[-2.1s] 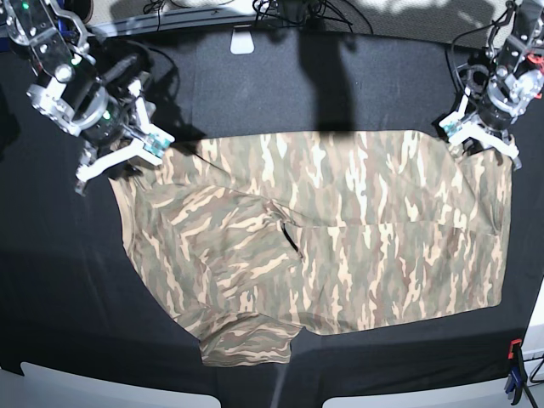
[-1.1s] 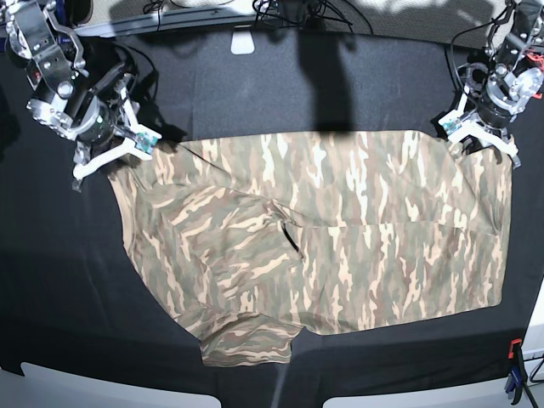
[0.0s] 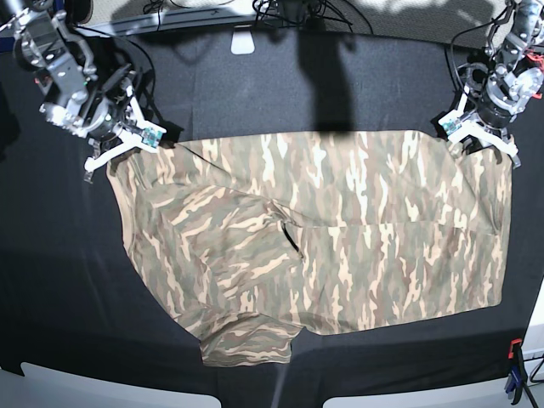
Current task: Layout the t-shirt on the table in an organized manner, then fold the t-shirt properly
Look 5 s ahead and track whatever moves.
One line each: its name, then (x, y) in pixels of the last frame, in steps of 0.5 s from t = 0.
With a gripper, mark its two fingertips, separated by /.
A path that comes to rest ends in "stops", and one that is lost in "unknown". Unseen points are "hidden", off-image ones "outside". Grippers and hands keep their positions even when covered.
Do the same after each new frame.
camouflage t-shirt: (309, 233) (309, 233) (309, 232) (306, 218) (303, 205) (300, 194) (297, 187) (297, 186) (297, 186) (297, 186) (292, 177)
robot's left gripper: (467, 144)/(467, 144) (474, 144)/(473, 143) (480, 145)/(479, 145) (487, 141)/(486, 140) (477, 118)/(476, 117) (481, 112)/(481, 111) (471, 95)/(470, 95) (470, 92)/(470, 91) stops
robot's right gripper: (139, 136)/(139, 136) (137, 150)/(137, 150) (141, 139)/(141, 139) (119, 114)/(119, 114) (114, 88)/(114, 89) (77, 82)/(77, 82) (75, 77)/(75, 77) (98, 70)/(82, 96) (112, 61)/(101, 88) (129, 86)/(125, 101) (118, 77)/(117, 78)

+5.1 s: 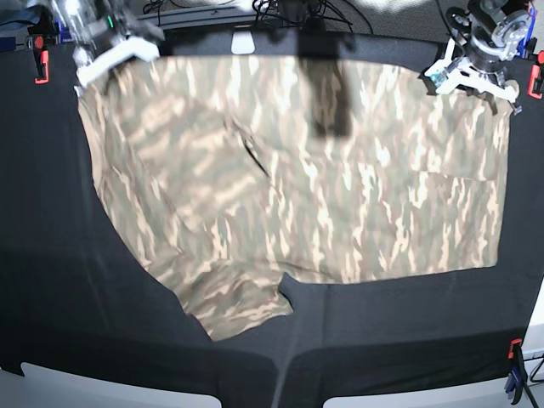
camouflage t-shirt: (291, 174) (288, 165) stops
robot's left gripper: (474, 92)/(474, 91) (472, 70)/(472, 69) (473, 70)/(472, 70) (502, 77)/(487, 61) (530, 127)/(515, 113) (494, 224)/(473, 212) (484, 262)/(462, 251) (487, 256)/(467, 247) (487, 257)/(466, 248) (496, 247)/(476, 240) (506, 264)/(489, 260)
robot's right gripper: (112, 63)/(112, 64) (98, 62)/(98, 63) (100, 56)/(100, 57) (105, 51)/(98, 71) (123, 116)/(109, 136) (196, 212)/(172, 225) (208, 292)/(183, 301) (208, 278)/(191, 286) (123, 339)/(102, 335) (101, 348)/(79, 344) (147, 337)/(124, 339)

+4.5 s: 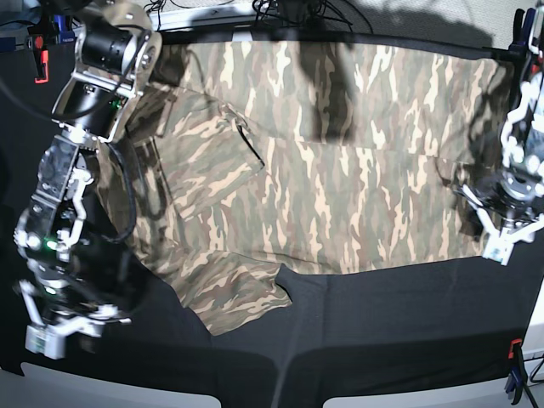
robot's left gripper: (496, 247)/(476, 240) (506, 264)/(489, 260) (499, 254)/(485, 258) (488, 251)/(474, 253) (481, 255)/(481, 255) (503, 253)/(496, 255) (498, 259)/(486, 264) (496, 249)/(484, 252) (481, 246)/(469, 250) (484, 258)/(472, 262) (479, 257)/(479, 257)
robot's right gripper: (101, 348)/(79, 344) (147, 337)/(124, 339) (147, 327)/(124, 329) (147, 323)/(124, 324) (151, 321)/(129, 324) (151, 316)/(129, 319) (151, 310)/(128, 313) (150, 304)/(128, 307) (150, 304)/(128, 307) (150, 303)/(128, 306) (149, 299)/(127, 303)

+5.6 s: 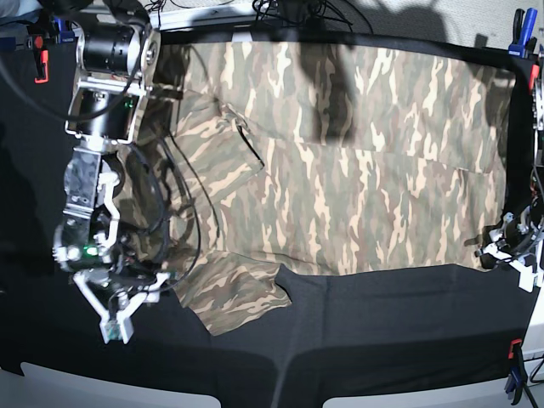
camouflage t-shirt: (289, 163) (289, 163) (289, 163) (289, 163) (290, 163) (291, 162) (292, 159) (289, 145) (286, 133) stops
robot's left gripper: (482, 267)/(482, 267) (481, 264)/(480, 264) (481, 264)/(480, 264) (481, 264)/(480, 264) (479, 260)/(479, 260) (472, 262)/(471, 262) (481, 244)/(480, 244) (499, 230)/(499, 230) (494, 182)/(494, 182) (483, 178)/(483, 178) (479, 178)/(479, 178)
robot's right gripper: (156, 297)/(135, 300) (168, 286)/(150, 287) (154, 256)/(136, 258) (165, 255)/(157, 255) (170, 255)/(169, 255) (171, 273)/(169, 274) (148, 247)/(146, 248) (117, 235)/(115, 236) (122, 202)/(120, 202) (134, 199)/(109, 206) (130, 294)/(107, 293)

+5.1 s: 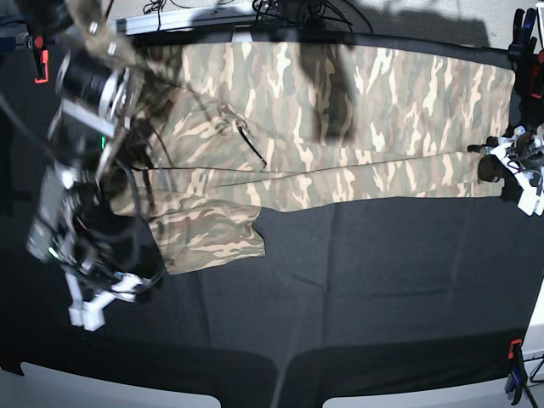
camouflage t-shirt: (286, 130) (286, 130) (286, 130) (286, 130) (289, 127) (292, 122) (292, 120) (292, 119) (289, 115) (286, 111) (286, 110)
robot's left gripper: (480, 178)/(479, 178) (479, 178)/(479, 178) (480, 179)/(479, 179) (480, 182)/(480, 182) (473, 182)/(473, 182) (472, 179)/(472, 179) (464, 158)/(463, 158) (479, 163)/(478, 163) (483, 148)/(483, 148) (491, 150)/(491, 150) (493, 155)/(484, 149)
robot's right gripper: (143, 295)/(122, 293) (183, 262)/(162, 263) (180, 262)/(179, 262) (188, 284)/(188, 284) (202, 231)/(202, 232) (182, 147)/(181, 148) (169, 80)/(168, 80) (154, 80)/(153, 81) (116, 84)/(116, 84) (87, 88)/(87, 88) (94, 91)/(94, 91)

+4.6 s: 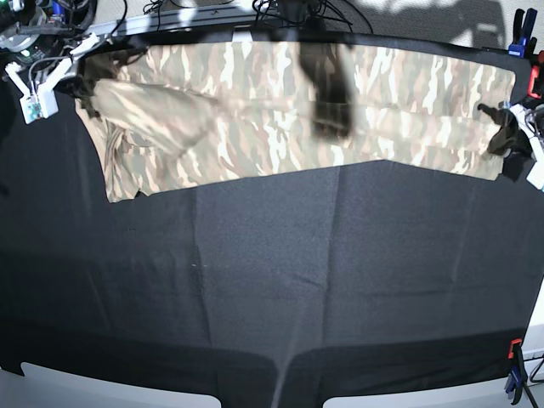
robot's left gripper: (490, 152)/(490, 151) (493, 154)/(484, 147) (483, 154)/(474, 147) (477, 158)/(476, 157) (477, 113)/(477, 113) (484, 92)/(483, 92) (489, 86)/(489, 86) (494, 69)/(493, 69) (524, 90)/(509, 81) (542, 143)/(527, 137) (518, 127)/(503, 122)
robot's right gripper: (89, 89)/(89, 89) (94, 91)/(94, 91) (95, 91)/(95, 91) (95, 91)/(95, 91) (91, 87)/(90, 88) (89, 83)/(88, 84) (78, 84)/(78, 84) (103, 92)/(80, 104) (102, 155)/(76, 166) (87, 192)/(61, 201) (89, 184)/(64, 193)

